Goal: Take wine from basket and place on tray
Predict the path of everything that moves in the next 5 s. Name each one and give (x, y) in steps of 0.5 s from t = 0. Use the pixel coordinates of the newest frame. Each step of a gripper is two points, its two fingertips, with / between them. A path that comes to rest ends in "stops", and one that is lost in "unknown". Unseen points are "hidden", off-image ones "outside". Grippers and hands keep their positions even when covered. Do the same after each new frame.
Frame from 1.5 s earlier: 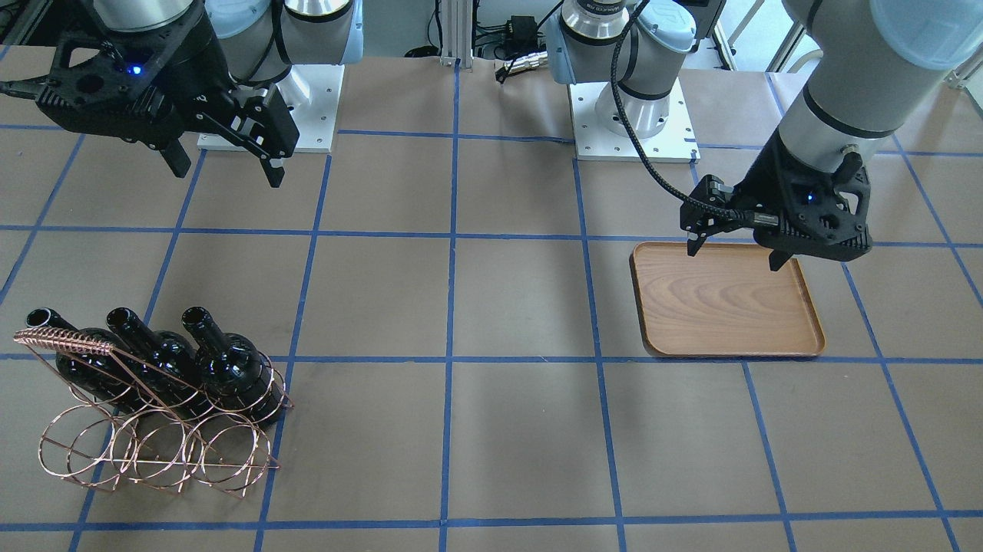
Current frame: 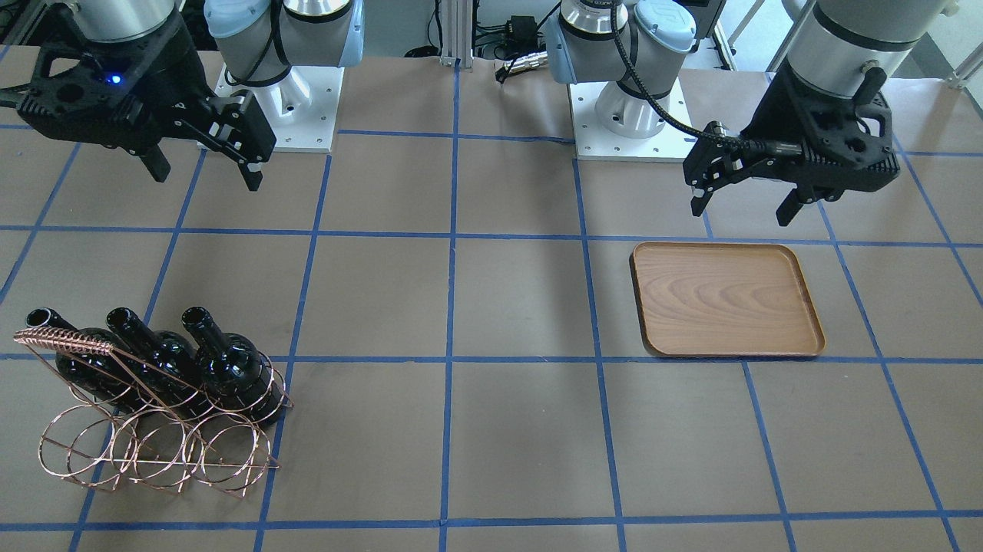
dark wine bottle: (161, 365) (161, 365) (161, 365) (161, 365) (161, 365) (161, 365) (161, 365) (161, 365) (170, 352) (208, 291) (246, 231)
robot's left gripper: (776, 223)/(698, 214) (755, 213)/(679, 211) (742, 211)/(667, 210) (737, 205)/(663, 203) (737, 197)/(662, 194) (732, 187)/(659, 185) (756, 178)/(680, 179) (758, 177)/(682, 177) (747, 184)/(672, 183) (743, 177)/(668, 173) (741, 173)/(665, 166)
robot's right gripper: (261, 184)/(177, 175) (226, 187)/(142, 177) (189, 216)/(102, 212) (138, 295)/(57, 291) (155, 319)/(78, 313) (165, 330)/(95, 326) (162, 332)/(112, 330) (157, 332)/(123, 331) (145, 322)/(118, 321) (107, 215)/(76, 213) (200, 111)/(170, 107)

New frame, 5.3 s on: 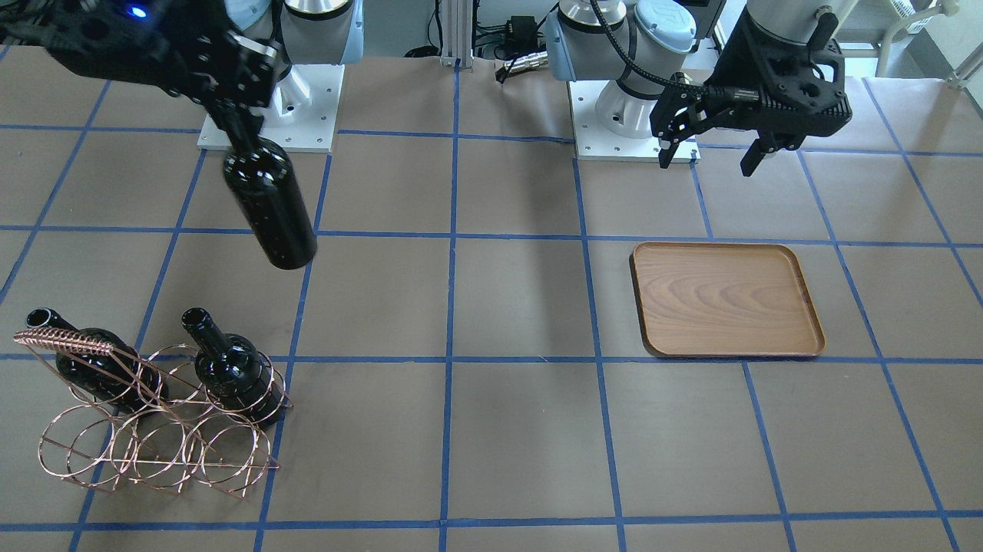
dark wine bottle: (267, 198) (450, 296) (473, 309) stops
robot's left gripper: (741, 168)/(665, 161) (740, 164)/(665, 157) (741, 164)/(665, 157) (742, 164)/(666, 157) (740, 165)/(664, 157) (716, 169)/(642, 158) (654, 154)/(578, 141) (586, 160)/(511, 143) (565, 172)/(491, 161) (565, 194)/(492, 187) (549, 226)/(475, 219)
robot's right gripper: (327, 166)/(299, 162) (472, 257)/(448, 254) (487, 264)/(464, 261) (500, 268)/(447, 263) (378, 264)/(296, 270) (237, 218)/(144, 226) (249, 187)/(164, 194) stops

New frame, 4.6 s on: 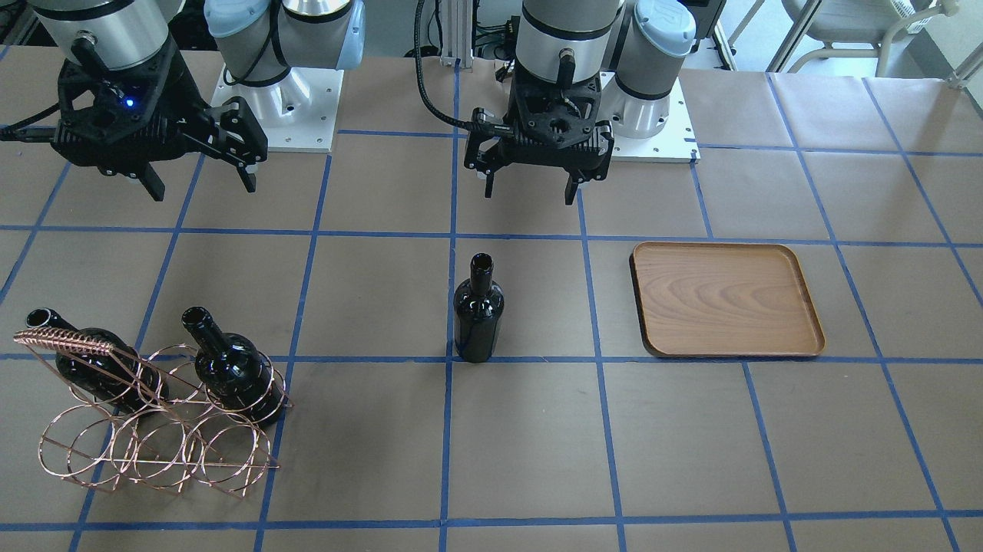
dark wine bottle: (479, 313) (479, 313) (479, 313) (479, 313) (479, 313) (479, 310) (479, 306) (514, 304) (619, 299) (723, 295) (764, 282)
robot's left gripper: (564, 199)/(491, 192) (544, 234)/(470, 227) (519, 268)/(450, 260) (509, 277)/(452, 269) (505, 279)/(456, 271) (498, 279)/(463, 272) (491, 276)/(468, 271) (530, 258)/(505, 253) (642, 263)/(616, 258) (766, 259)/(739, 252) (819, 247)/(795, 241)

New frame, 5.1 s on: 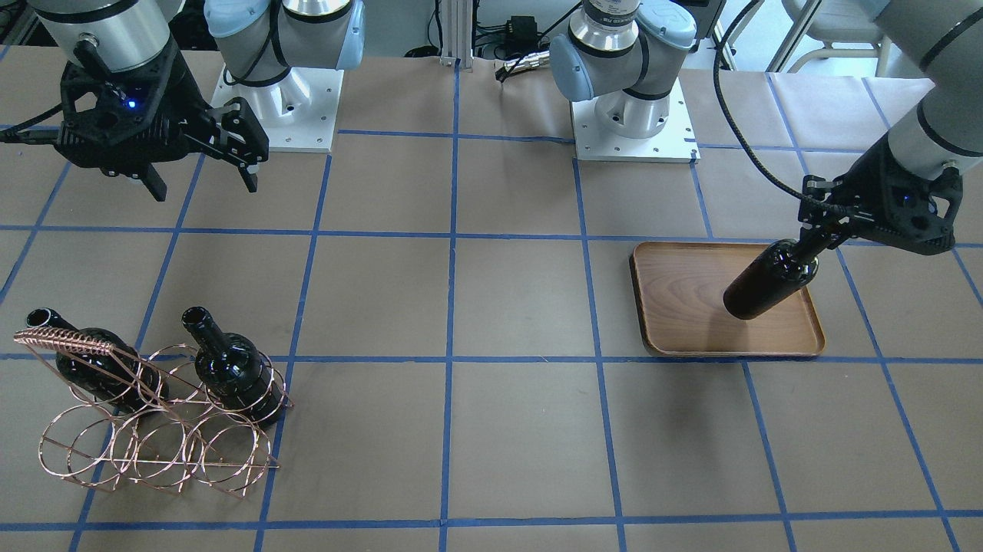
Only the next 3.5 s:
robot's left gripper: (824, 244)/(801, 238) (819, 243)/(797, 236) (817, 247)/(796, 240) (820, 249)/(795, 241) (851, 232)/(787, 217) (797, 208)/(726, 201) (710, 186)/(637, 180) (696, 186)/(622, 178)

